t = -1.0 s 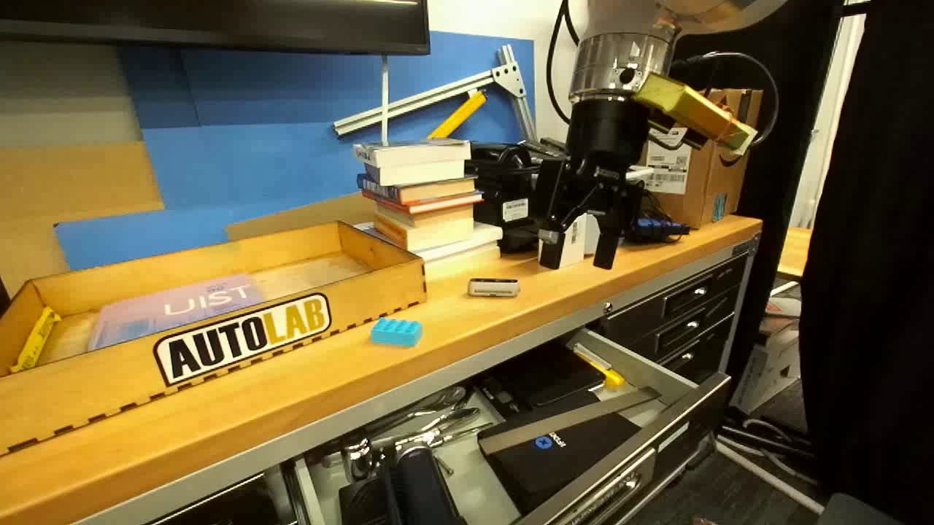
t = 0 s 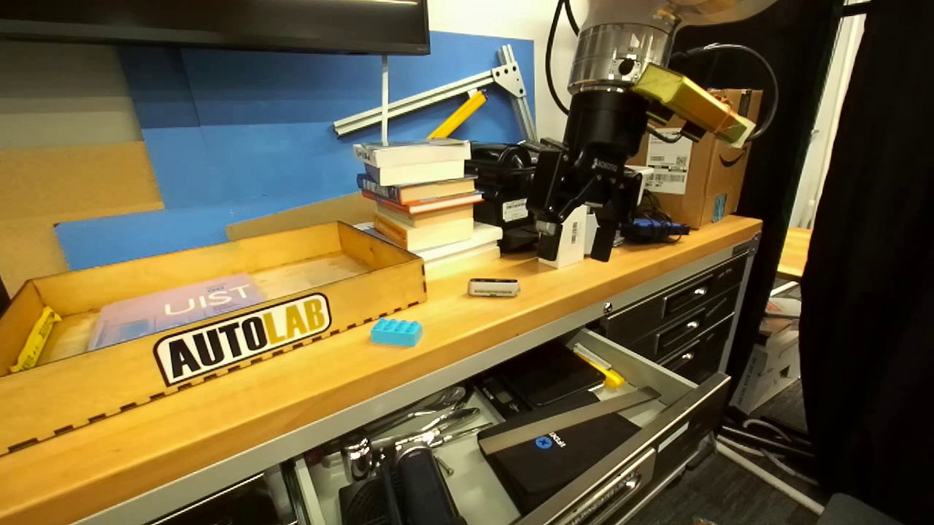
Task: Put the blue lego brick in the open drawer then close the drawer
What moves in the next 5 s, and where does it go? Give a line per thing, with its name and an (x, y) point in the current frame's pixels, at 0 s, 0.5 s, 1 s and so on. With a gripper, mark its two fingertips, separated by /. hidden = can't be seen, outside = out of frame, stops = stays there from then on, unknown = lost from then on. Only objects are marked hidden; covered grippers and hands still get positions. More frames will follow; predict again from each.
blue lego brick: (395, 332) (395, 332) (395, 332) (395, 332) (395, 332) (408, 337) (429, 345) (482, 375) (541, 411) (556, 428) (558, 429)
gripper: (599, 261)/(550, 261) (592, 259)/(542, 260) (510, 260)/(461, 268) (447, 306)/(399, 324) (415, 315)/(363, 337) (402, 325)/(377, 334) (422, 331)/(400, 339) (473, 356)/(449, 363) (554, 400)/(529, 403) (583, 416)/(520, 414) (603, 407)/(533, 395)

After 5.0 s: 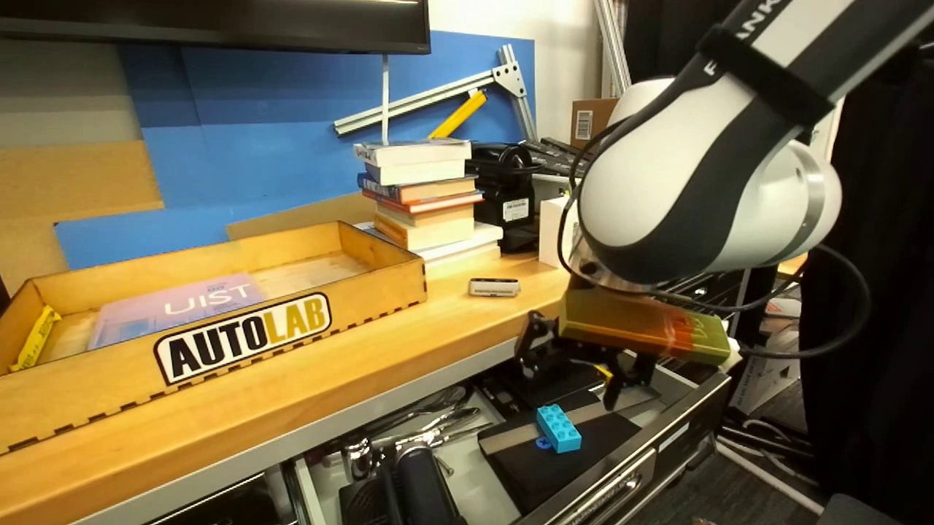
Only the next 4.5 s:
blue lego brick: (558, 429) (558, 429) (558, 429) (533, 410) (503, 386) (493, 378) (493, 378) hidden hidden hidden
black metal tool drawer: (511, 440) (511, 440) (511, 440) (490, 432) (464, 422) (454, 419) (453, 418) (448, 415) (442, 413) (439, 411)
gripper: (603, 407)/(533, 395) (602, 414)/(526, 406) (625, 483)/(554, 491) (598, 483)/(531, 491) (548, 432)/(486, 423) (544, 415)/(486, 406) (548, 399)/(490, 396) (563, 429)/(503, 446) (517, 415)/(457, 427) (504, 411)/(443, 418)

